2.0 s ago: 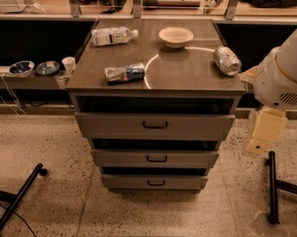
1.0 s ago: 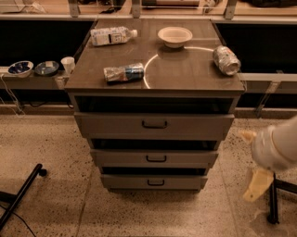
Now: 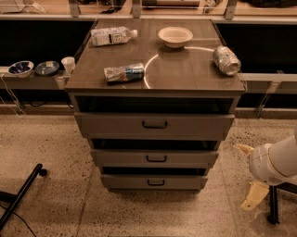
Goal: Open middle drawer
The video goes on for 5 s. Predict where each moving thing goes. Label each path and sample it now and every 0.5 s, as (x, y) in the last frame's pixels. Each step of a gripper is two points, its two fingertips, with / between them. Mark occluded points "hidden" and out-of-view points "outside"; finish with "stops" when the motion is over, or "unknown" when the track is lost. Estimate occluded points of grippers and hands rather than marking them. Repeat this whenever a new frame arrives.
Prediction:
grey drawer with black handle: (155, 155) (155, 155) (155, 155) (155, 155) (155, 155) (155, 155) (155, 156) (155, 157) (155, 160) (155, 164) (155, 168)
robot gripper: (234, 146)/(243, 208) (216, 143)/(219, 197) (207, 145)/(208, 195) (201, 147)/(203, 195) (193, 146)/(195, 191) (188, 146)/(190, 184) (185, 148)/(187, 178) (185, 152)/(187, 177) (186, 157)/(189, 185) (188, 164)/(193, 193) (191, 175)/(198, 203)

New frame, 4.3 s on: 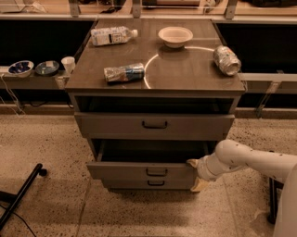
grey drawer with black handle: (155, 162) (155, 167) (155, 171) (155, 172) (155, 172) (155, 172) (155, 172) (155, 172) (155, 173) (155, 176) (154, 178)
robot gripper: (187, 161)/(191, 190) (190, 171)/(196, 200) (193, 180)/(201, 212) (195, 179)/(202, 208) (194, 160)/(201, 200) (185, 155)/(188, 182) (178, 160)/(180, 174) (172, 170)/(173, 174) (165, 178)/(167, 182) (161, 183)/(163, 188) (161, 189)/(163, 193)

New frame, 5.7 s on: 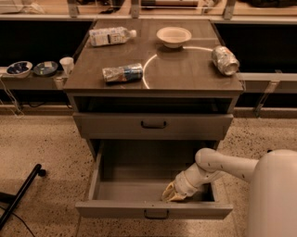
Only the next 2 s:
grey drawer with black handle: (154, 181) (155, 185) (155, 187) stops
robot gripper: (162, 197)/(164, 201) (163, 202)/(166, 205) (167, 206)/(169, 209) (170, 202)/(172, 206) (179, 185)/(181, 190)

